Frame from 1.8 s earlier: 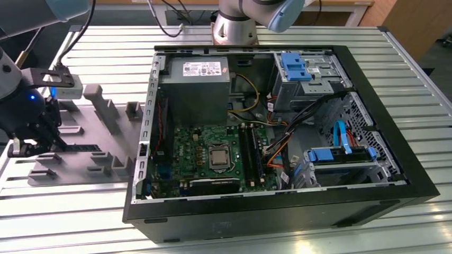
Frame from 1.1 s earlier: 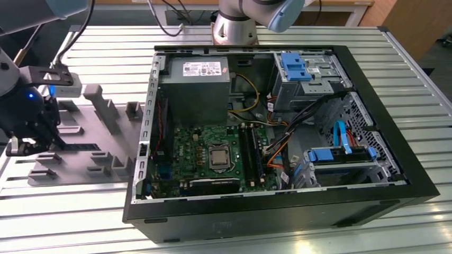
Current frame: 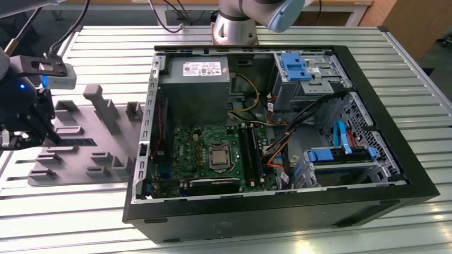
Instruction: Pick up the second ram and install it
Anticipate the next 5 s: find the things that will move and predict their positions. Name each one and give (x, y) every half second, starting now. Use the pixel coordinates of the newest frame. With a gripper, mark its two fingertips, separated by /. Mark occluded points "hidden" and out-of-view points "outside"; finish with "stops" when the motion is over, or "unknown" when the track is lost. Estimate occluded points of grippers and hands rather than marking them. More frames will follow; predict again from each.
RAM stick: (60, 143) (59, 141) (58, 140) (58, 140) (57, 140) (56, 139) (53, 137) (51, 134) (48, 131) (45, 129) (43, 127)
gripper: (56, 144)/(55, 146) (54, 143)/(54, 145) (54, 142)/(53, 144) (54, 142)/(53, 144) (53, 142)/(53, 144) (52, 141)/(51, 142) (50, 139)/(49, 140) (47, 136)/(47, 138) (45, 134)/(44, 135) (41, 130)/(40, 132) (37, 127)/(37, 129)

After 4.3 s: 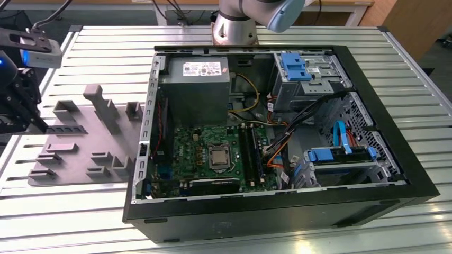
RAM stick: (46, 130) (44, 128) (42, 126) (40, 124) (39, 123) (37, 120) (34, 118) (31, 116) (29, 114) (27, 113) (25, 111)
gripper: (43, 132)/(42, 134) (39, 128)/(38, 130) (36, 125)/(35, 127) (36, 125)/(35, 127) (35, 125)/(34, 127) (33, 123)/(32, 125) (30, 120)/(29, 122) (29, 119)/(28, 121) (29, 119)/(28, 121) (26, 116)/(25, 118) (22, 113)/(21, 115)

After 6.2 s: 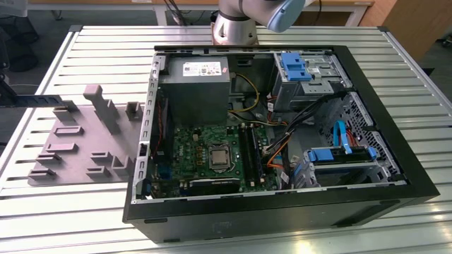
RAM stick: (16, 102) (11, 97) (7, 93) (3, 90) (1, 88) (2, 88) (2, 87) (3, 87) (5, 87) stops
gripper: (13, 104)/(12, 106) (9, 100)/(7, 102) (4, 96)/(3, 98) (1, 92)/outside outside outside (1, 90)/outside (2, 90)/(1, 92) (3, 90)/(2, 92) (6, 90)/(4, 92) (7, 90)/(6, 92)

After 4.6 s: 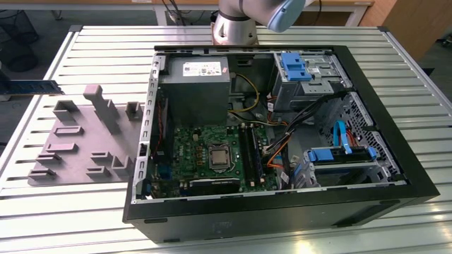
RAM stick: (7, 87) (7, 87) (8, 87) (4, 83) (3, 81) (4, 81) (7, 81) (10, 80) (13, 80) (17, 80) (20, 80)
gripper: (6, 90)/(5, 92) (7, 90)/(6, 92) (6, 89)/(5, 91) (1, 84)/(0, 86) (2, 84)/(0, 86) (4, 84)/(3, 86) (5, 84)/(4, 86) (8, 84)/(7, 86) (12, 84)/(10, 86) (17, 84)/(16, 86) (21, 84)/(20, 86)

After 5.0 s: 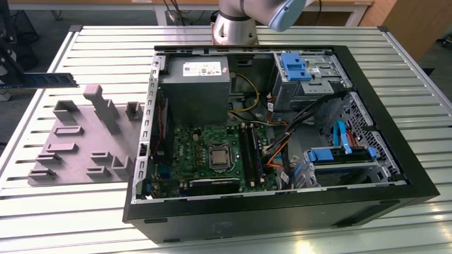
RAM stick: (20, 80) (24, 80) (27, 80) (30, 80) (33, 80) (35, 80) (38, 80) (40, 80) (42, 80) (45, 80) (47, 80)
gripper: (21, 84)/(20, 86) (24, 84)/(23, 86) (28, 84)/(26, 86) (31, 84)/(30, 86) (33, 84)/(32, 85) (35, 83)/(34, 85) (38, 83)/(36, 85) (40, 83)/(39, 85) (42, 83)/(41, 85) (44, 83)/(43, 85) (47, 83)/(46, 85)

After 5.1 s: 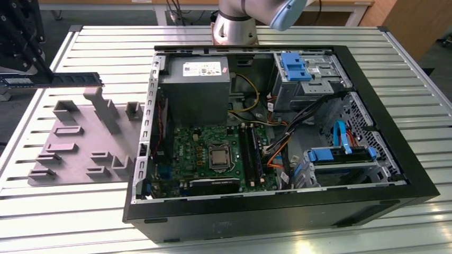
RAM stick: (48, 80) (51, 80) (54, 80) (57, 80) (60, 80) (64, 80) (71, 79) (76, 79) (81, 79) (84, 79) (88, 79)
gripper: (47, 83)/(46, 85) (50, 83)/(49, 85) (53, 83)/(52, 85) (55, 83)/(55, 85) (58, 83)/(57, 85) (62, 83)/(61, 85) (69, 82)/(68, 84) (74, 82)/(73, 84) (78, 82)/(78, 84) (82, 82)/(82, 84) (86, 82)/(85, 84)

